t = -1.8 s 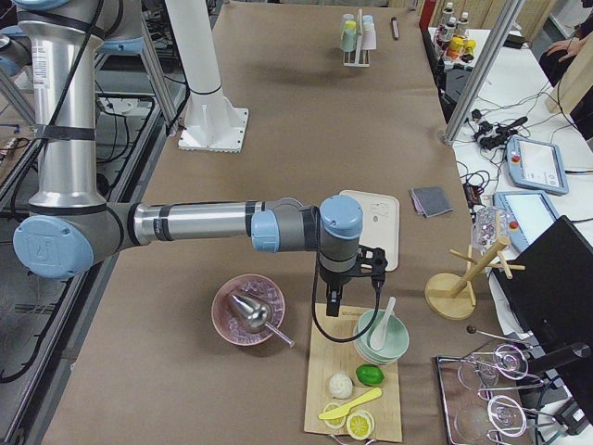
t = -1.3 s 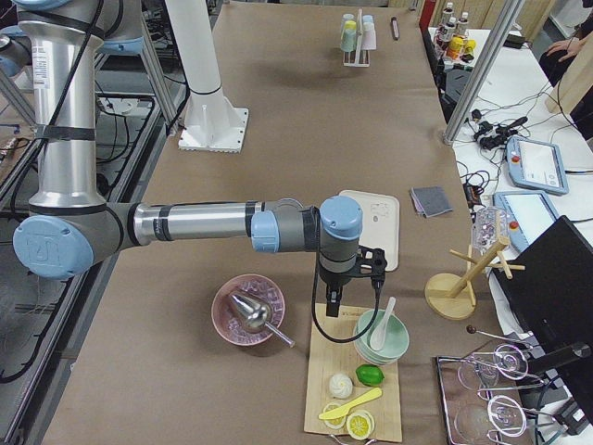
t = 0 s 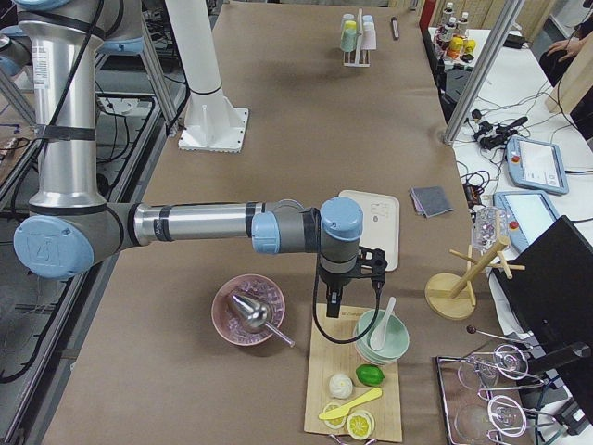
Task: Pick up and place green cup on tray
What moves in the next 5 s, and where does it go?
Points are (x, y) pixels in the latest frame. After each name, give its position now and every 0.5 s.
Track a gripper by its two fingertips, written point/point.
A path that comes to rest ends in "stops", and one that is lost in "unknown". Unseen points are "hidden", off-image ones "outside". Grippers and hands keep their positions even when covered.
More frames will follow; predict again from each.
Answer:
robot's left gripper: outside outside (361, 4)/(345, 7) (351, 26)/(339, 19) (342, 37)/(333, 26) (341, 44)/(333, 32) (342, 46)/(334, 34) (344, 49)/(337, 37) (346, 48)/(340, 36) (346, 39)/(340, 28) (348, 40)/(342, 30)
robot's right gripper: (336, 281)/(333, 313) (334, 283)/(331, 315) (342, 279)/(340, 310) (354, 247)/(353, 275) (361, 246)/(362, 273) (355, 254)/(355, 279) (355, 257)/(354, 277) (358, 258)/(358, 276) (358, 261)/(359, 273) (358, 264)/(358, 272) (359, 265)/(359, 267)

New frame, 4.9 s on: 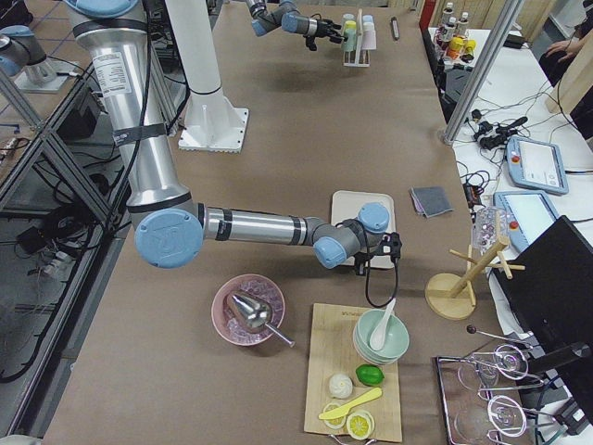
cream rectangular tray: (363, 230) (375, 213) (384, 188) (382, 149) (370, 134) (358, 125) (350, 124) (345, 126) (342, 128) (341, 130) (339, 132)
green cup: (348, 41) (348, 41) (348, 41) (348, 41) (348, 41) (349, 40) (350, 40) (351, 41) (351, 39) (352, 34) (353, 30)
robot's left gripper: (348, 40)/(342, 29) (349, 42)/(343, 32) (352, 43)/(346, 32) (354, 44)/(348, 33) (356, 46)/(349, 36) (356, 48)/(350, 37) (356, 49)/(350, 39) (358, 50)/(351, 40) (358, 50)/(353, 41) (359, 46)/(354, 39) (359, 41)/(355, 33)
robot's right gripper: (358, 266)/(358, 268) (368, 253)/(369, 255) (387, 223)/(387, 225) (383, 180)/(383, 181) (366, 155)/(367, 156) (356, 151)/(357, 152) (350, 150)/(350, 151) (345, 149)/(345, 150) (341, 153)/(342, 154) stops

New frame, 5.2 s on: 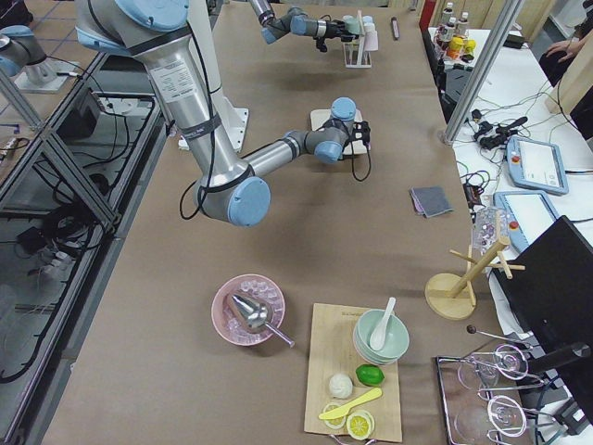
green cup: (353, 28) (356, 19) (358, 9) (360, 5) (358, 25) (354, 57) (350, 77) (346, 91) (343, 104) (342, 112) (345, 114)
robot's left gripper: (359, 38)/(354, 31) (358, 28)/(353, 21) (361, 13)/(357, 7) (370, 12)/(365, 10) (368, 24)/(361, 30) (368, 49)/(358, 61) (353, 96)/(343, 106) (346, 109)/(337, 120) (348, 110)/(340, 120) (352, 113)/(346, 124) (353, 114)/(348, 126)
robot's right gripper: (339, 156)/(339, 157) (339, 155)/(339, 156) (338, 152)/(338, 155) (338, 145)/(338, 161) (344, 147)/(344, 167) (357, 165)/(359, 186) (366, 196)/(374, 217) (377, 213)/(388, 235) (370, 222)/(381, 245) (345, 253)/(351, 283) (331, 265)/(334, 297)

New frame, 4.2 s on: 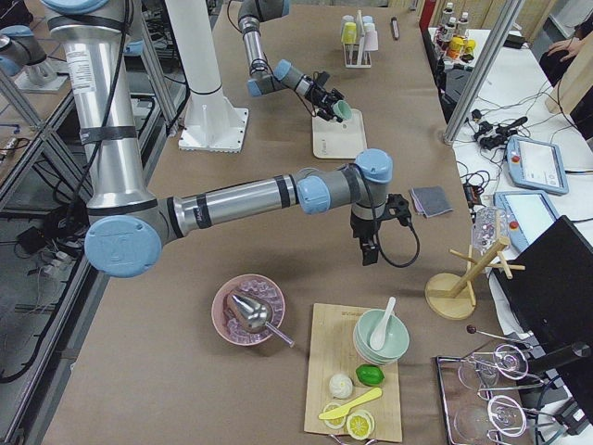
robot's right gripper: (358, 238)/(368, 263) (336, 260)/(341, 292) (327, 270)/(328, 302) (324, 274)/(323, 306) (327, 271)/(324, 303) (326, 272)/(323, 305) (326, 274)/(322, 307) (326, 275)/(322, 308) stops

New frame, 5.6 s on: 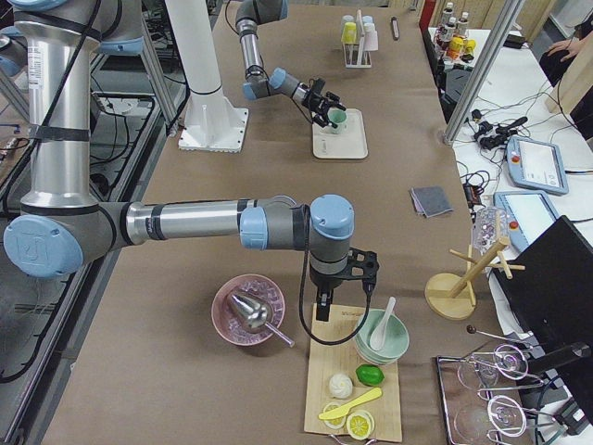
robot's left gripper: (346, 112)/(338, 128) (347, 104)/(338, 120) (349, 84)/(340, 101) (357, 62)/(347, 78) (375, 32)/(366, 45) outside/(367, 7) outside outside outside outside outside

